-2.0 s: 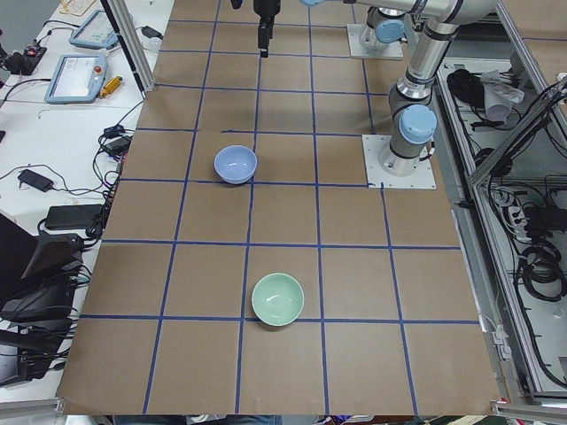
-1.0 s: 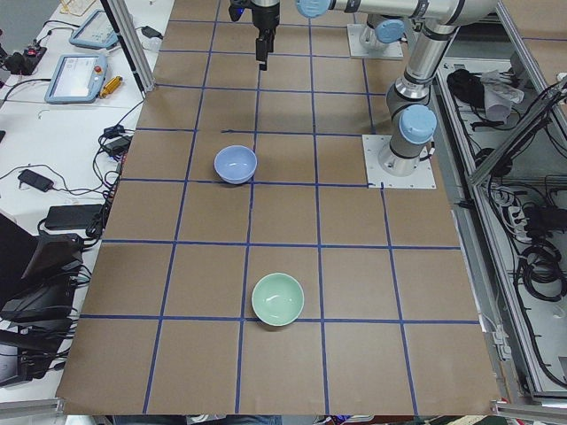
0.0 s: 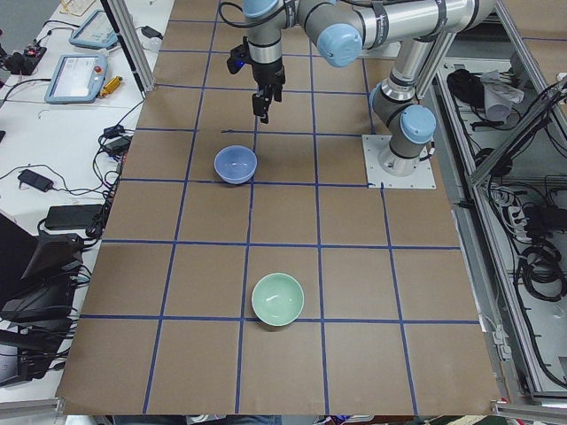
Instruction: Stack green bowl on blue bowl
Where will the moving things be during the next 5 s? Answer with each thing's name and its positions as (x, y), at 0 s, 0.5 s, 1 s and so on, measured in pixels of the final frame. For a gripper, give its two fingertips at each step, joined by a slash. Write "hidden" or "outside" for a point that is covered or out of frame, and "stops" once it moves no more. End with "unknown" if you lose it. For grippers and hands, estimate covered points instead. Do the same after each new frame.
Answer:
black robot gripper: (265, 123)/(278, 102) (275, 167)/(296, 147) (286, 210)/(314, 193) (288, 246)/(320, 234) (288, 278)/(322, 272) (286, 286)/(320, 282) (284, 293)/(318, 292) (285, 297)/(315, 297) (289, 298)/(312, 298) (292, 298)/(308, 298) (295, 297)/(304, 297)

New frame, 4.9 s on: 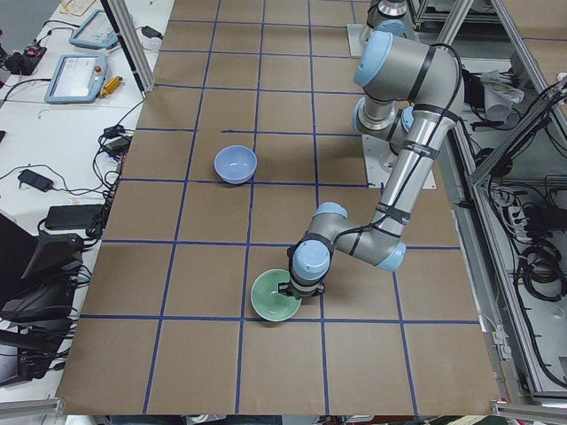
green bowl: (276, 296) (270, 290) (256, 277) (227, 231) (215, 189) (218, 155) (223, 146) (230, 151) (232, 154) (234, 157) (236, 160)
black robot gripper: (295, 297)/(304, 297) (290, 292)/(298, 292) (278, 280)/(286, 280) (250, 235)/(258, 235) (238, 194)/(245, 194) (239, 161)/(245, 161) (243, 151)/(248, 151) (248, 155)/(253, 155) (241, 144)/(255, 143) (234, 131)/(257, 130) (228, 114)/(259, 112)

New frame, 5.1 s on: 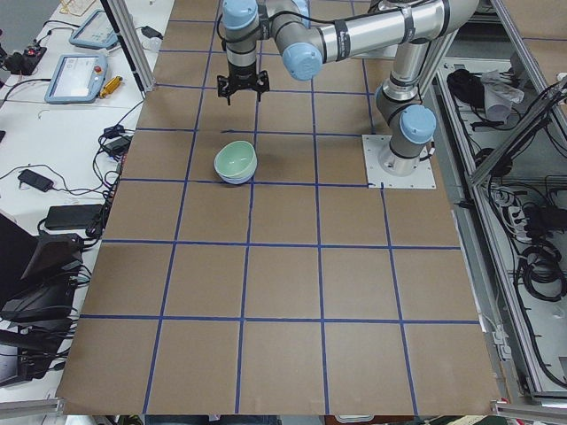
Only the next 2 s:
black robot gripper: (229, 104)/(260, 101) (239, 87)/(266, 79) (249, 69)/(273, 57) (258, 66)/(273, 51) (266, 63)/(273, 45)

